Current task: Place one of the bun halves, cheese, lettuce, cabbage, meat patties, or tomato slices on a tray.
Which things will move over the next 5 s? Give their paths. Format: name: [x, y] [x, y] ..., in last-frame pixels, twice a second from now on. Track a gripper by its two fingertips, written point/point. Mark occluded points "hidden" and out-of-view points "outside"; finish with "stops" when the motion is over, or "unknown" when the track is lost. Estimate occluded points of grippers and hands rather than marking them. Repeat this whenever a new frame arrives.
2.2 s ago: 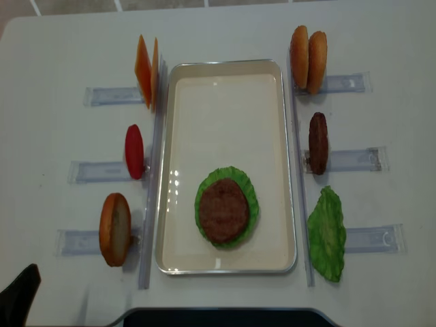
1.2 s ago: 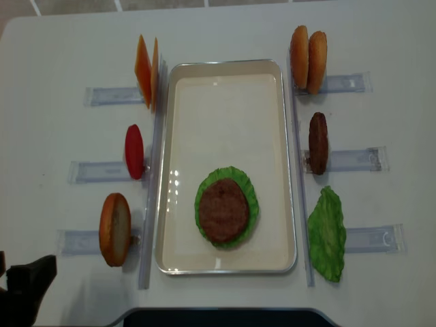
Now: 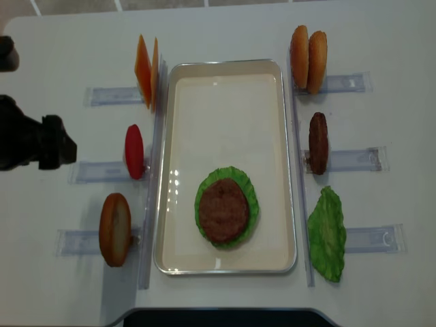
black robot gripper: [75, 158]/[54, 166] [87, 110]/[45, 114] [98, 70]/[58, 75] [114, 66]/[76, 70] [129, 63]/[93, 65] [147, 57]/[111, 62] [164, 55]/[129, 61] [174, 54]/[138, 61] [176, 50]/[142, 59] [175, 51]/[140, 58] [174, 58]/[144, 65]

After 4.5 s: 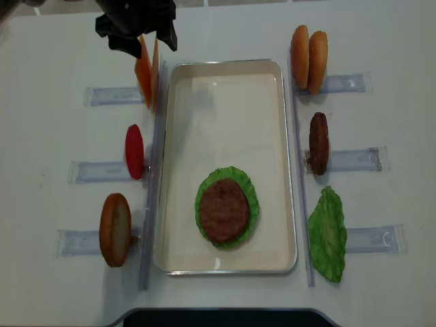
orange cheese slice: [155, 75] [155, 75] [155, 75] [154, 75] [153, 76] [153, 75] [155, 73] [164, 73] [175, 78] [176, 89] [177, 100]
black robot gripper: [175, 50]/[140, 58] [174, 58]/[144, 64] [169, 63]/[139, 66] [164, 67]/[144, 69] [159, 71]/[149, 71] [156, 73]/[150, 72] [159, 73]/[152, 71] [168, 72]/[161, 71] [175, 74]/[169, 74] [174, 85]/[168, 85] [174, 96]/[168, 96]

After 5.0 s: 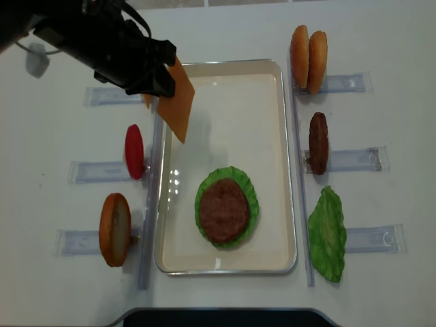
orange cheese slice: [176, 99] [181, 115] [188, 128] [198, 128] [208, 129] [217, 133] [218, 159] [215, 187] [217, 195] [219, 194] [222, 194]
black robot gripper: [174, 95]/[168, 95] [178, 113]/[172, 114] [184, 126]/[178, 128] [194, 127]/[188, 128] [204, 127]/[198, 129] [213, 131]/[207, 133] [213, 157]/[207, 159] [210, 185]/[204, 187] [212, 194]/[206, 195] [215, 193]/[208, 194] [217, 192]/[211, 194]

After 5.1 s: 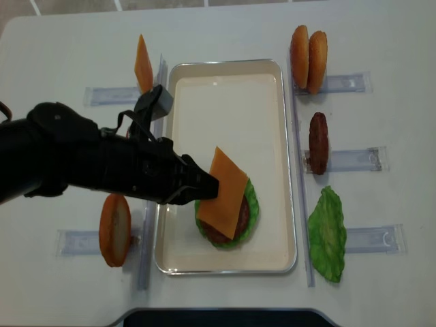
orange cheese slice: [222, 193] [222, 194] [222, 199] [220, 199] [217, 199] [212, 201] [210, 200] [210, 201] stops
black robot gripper: [217, 191]/[211, 193] [218, 192]/[212, 194] [218, 196]/[212, 198] [217, 196]/[211, 199] [217, 195]/[208, 199] [216, 200]/[190, 209] [216, 190]/[189, 200] [214, 187]/[187, 197] [211, 184]/[185, 192] [197, 161]/[172, 168] [158, 136]/[134, 141]

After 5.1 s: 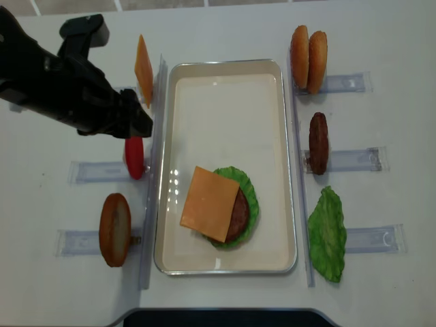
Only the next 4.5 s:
black robot gripper: [151, 131]/[127, 136] [126, 141]/[103, 145] [100, 151]/[79, 154] [83, 179]/[63, 186] [77, 229]/[57, 248] [55, 245]/[38, 283] [30, 254]/[20, 305] [18, 257]/[7, 317] [16, 258]/[3, 319] [14, 260]/[0, 320]

